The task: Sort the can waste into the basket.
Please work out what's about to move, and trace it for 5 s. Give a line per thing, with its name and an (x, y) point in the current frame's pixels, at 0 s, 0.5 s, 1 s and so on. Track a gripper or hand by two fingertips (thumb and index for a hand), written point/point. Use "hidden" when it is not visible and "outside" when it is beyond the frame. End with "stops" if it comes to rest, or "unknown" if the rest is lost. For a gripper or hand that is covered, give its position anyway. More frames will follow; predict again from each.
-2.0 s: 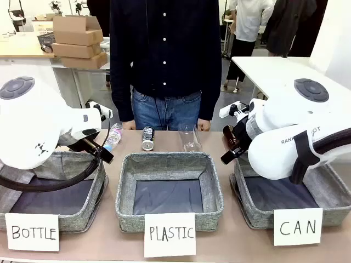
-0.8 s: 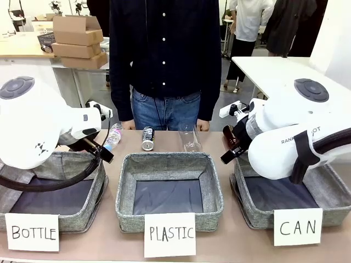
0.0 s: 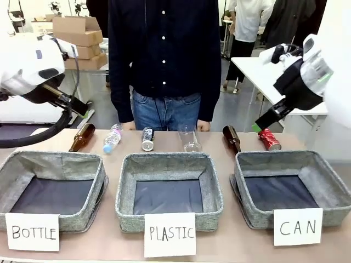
large clear plastic bottle: (190, 140) (190, 140) (190, 140) (189, 136) (185, 120) hidden hidden (157, 183) (163, 189) (167, 193) (168, 192)
hand on the left: (134, 132)/(130, 138) (135, 132)/(131, 138) (134, 132)/(130, 138) (133, 132)/(129, 137) (131, 131)/(127, 136) (131, 131)/(126, 136) (130, 130)/(125, 136) (128, 130)/(124, 136) (127, 129)/(122, 135) (122, 129)/(117, 134) (115, 128)/(110, 134)
hand on the right: (199, 131)/(203, 134) (200, 131)/(204, 134) (199, 131)/(203, 134) (188, 115)/(205, 125) (173, 112)/(195, 118) outside outside (164, 166)/(178, 183) (169, 164)/(184, 183) (177, 153)/(188, 168) (183, 137)/(190, 143)
robot's left gripper: (84, 114)/(58, 102) (66, 101)/(50, 108) (46, 85)/(44, 112) (52, 92)/(48, 117) (48, 89)/(46, 115) (53, 90)/(39, 108) (51, 113)/(25, 114) (71, 104)/(48, 106) (146, 108)/(126, 112) (149, 120)/(130, 122) (154, 134)/(135, 136)
robot's right gripper: (276, 114)/(255, 127) (292, 140)/(277, 132) (312, 118)/(317, 87) (308, 121)/(311, 89) (311, 122)/(315, 90) stops

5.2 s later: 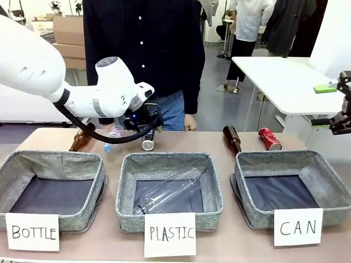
black Pepsi can: (148, 139) (148, 139) (148, 139) (149, 138) (148, 132) (141, 120) (110, 116) (83, 125) (140, 143) (248, 153) (282, 156)
brown glass bottle: (82, 138) (82, 138) (82, 138) (82, 138) (82, 138) (79, 130) (81, 81) (117, 4) hidden hidden hidden
hand on the left: (112, 128)/(108, 134) (115, 129)/(110, 134) (121, 129)/(116, 134) (126, 129)/(121, 133) outside (91, 129)/(72, 128) (91, 82)/(72, 81) (124, 7)/(104, 1) outside outside outside
hand on the right: (186, 130)/(190, 133) (187, 130)/(191, 133) (191, 131)/(195, 134) (195, 131)/(199, 135) (195, 131)/(199, 135) (195, 131)/(200, 135) (196, 131)/(200, 135) (195, 131)/(199, 135) (197, 131)/(201, 135) stops
robot's left gripper: (160, 132)/(141, 134) (158, 137)/(142, 139) (154, 138)/(145, 139) (154, 136)/(146, 138) (152, 134)/(145, 136) (148, 116)/(141, 119) (101, 113)/(98, 118) (86, 120)/(84, 126) (129, 137)/(132, 139) (248, 155)/(245, 149) (291, 154)/(286, 148)
robot's right gripper: (310, 123)/(314, 91) (310, 123)/(314, 91) (311, 123)/(314, 91) (311, 123)/(314, 91) (311, 123)/(314, 91) (311, 123)/(314, 91) (311, 123)/(314, 91) (311, 123)/(314, 91) (311, 123)/(314, 91) outside outside

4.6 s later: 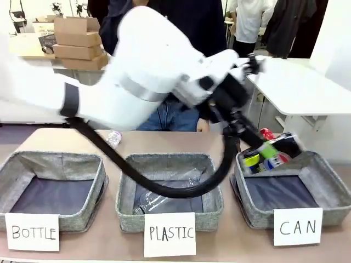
black Pepsi can: (272, 154) (285, 156) (278, 198) (302, 204) stops
brown glass bottle: hidden hidden hidden hidden hidden hidden hidden (69, 153) (57, 188) (61, 196) (64, 196)
hand on the left: outside outside outside outside outside outside outside (82, 142)/(61, 145) (75, 181)/(43, 183) (120, 136)/(106, 139) (139, 115)/(135, 119)
hand on the right: (198, 131)/(202, 135) (199, 131)/(203, 135) (198, 131)/(202, 135) (198, 131)/(202, 135) (198, 130)/(202, 134) (197, 130)/(202, 134) (198, 131)/(202, 134) (198, 131)/(202, 134) (200, 130)/(205, 131) (204, 131)/(209, 133) (204, 131)/(208, 134)
robot's left gripper: (268, 154)/(264, 147) (289, 156)/(284, 149) (289, 161)/(276, 146) (276, 165)/(262, 152) (204, 139)/(191, 144) (78, 81)/(86, 107) (57, 81)/(69, 110) (61, 81)/(72, 109) stops
robot's right gripper: outside outside outside outside (342, 147)/outside (271, 144)/(274, 113) (271, 144)/(273, 113) (272, 144)/(274, 113) (269, 141)/(254, 124) (299, 134)/(272, 127) (300, 126)/(273, 121)

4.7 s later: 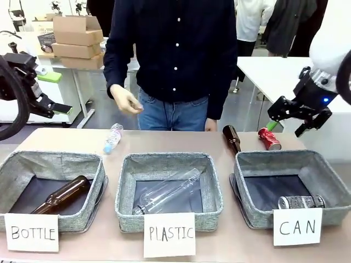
small water bottle with blue cap: (113, 138) (113, 138) (113, 138) (113, 138) (118, 135) hidden hidden (141, 131) (140, 171) (139, 191) (139, 191)
red soda can: (269, 139) (269, 139) (269, 139) (269, 139) (269, 139) (270, 140) (269, 139) (274, 123) (297, 140) (305, 148) (289, 182)
hand on the left: (142, 108)/(138, 112) (138, 119)/(133, 124) (133, 130)/(129, 135) (131, 114)/(125, 120) (129, 128)/(114, 132) outside outside (156, 131)/(131, 142) (151, 155)/(129, 169) (147, 117)/(140, 126) (135, 126)/(132, 132)
hand on the right: (206, 131)/(211, 134) (202, 131)/(206, 134) (197, 130)/(202, 134) (199, 131)/(203, 135) (201, 131)/(205, 134) (201, 131)/(205, 134) (201, 131)/(205, 135) (202, 131)/(206, 134) (202, 131)/(206, 133) (199, 131)/(203, 135) (194, 131)/(198, 134)
robot's right gripper: (297, 135)/(270, 128) (292, 121)/(268, 118) (281, 131)/(260, 131) (282, 137)/(261, 138) (274, 141)/(264, 143) (268, 141)/(266, 141) (271, 140)/(262, 141) (274, 116)/(264, 118) (289, 139)/(286, 142) (299, 143)/(302, 152) (298, 140)/(301, 151)

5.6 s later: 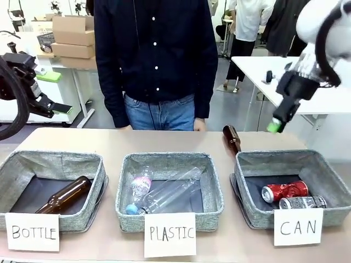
brown glass bottle: (233, 140) (233, 140) (218, 130) hidden hidden hidden hidden (122, 1) (75, 142) (39, 194) (39, 195)
hand on the left: (132, 134)/(127, 139) (135, 134)/(130, 139) (140, 134)/(135, 139) (141, 133)/(136, 138) (138, 132)/(134, 138) (136, 111)/(129, 115) (132, 58)/(120, 58) (128, 4)/(111, 1) (86, 134)/(64, 137) (61, 175)/(41, 173) (108, 100)/(105, 110)
hand on the right: (195, 131)/(199, 134) (211, 124)/(222, 126) (208, 123)/(224, 126) (190, 91)/(205, 94) (176, 34)/(187, 35) (171, 20)/(179, 20) (180, 68)/(188, 71) (190, 116)/(196, 122) (203, 129)/(207, 131) (201, 129)/(205, 131) (200, 130)/(205, 132)
robot's right gripper: (277, 132)/(270, 131) (253, 103)/(244, 77) (253, 111)/(247, 81) (252, 108)/(245, 78) stops

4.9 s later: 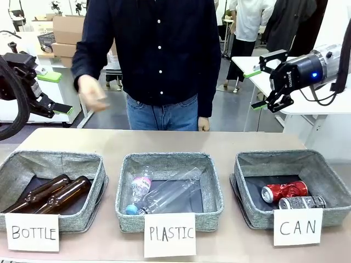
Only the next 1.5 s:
hand on the left: (106, 98)/(104, 108) (116, 110)/(113, 119) (126, 122)/(122, 129) (136, 134)/(131, 139)

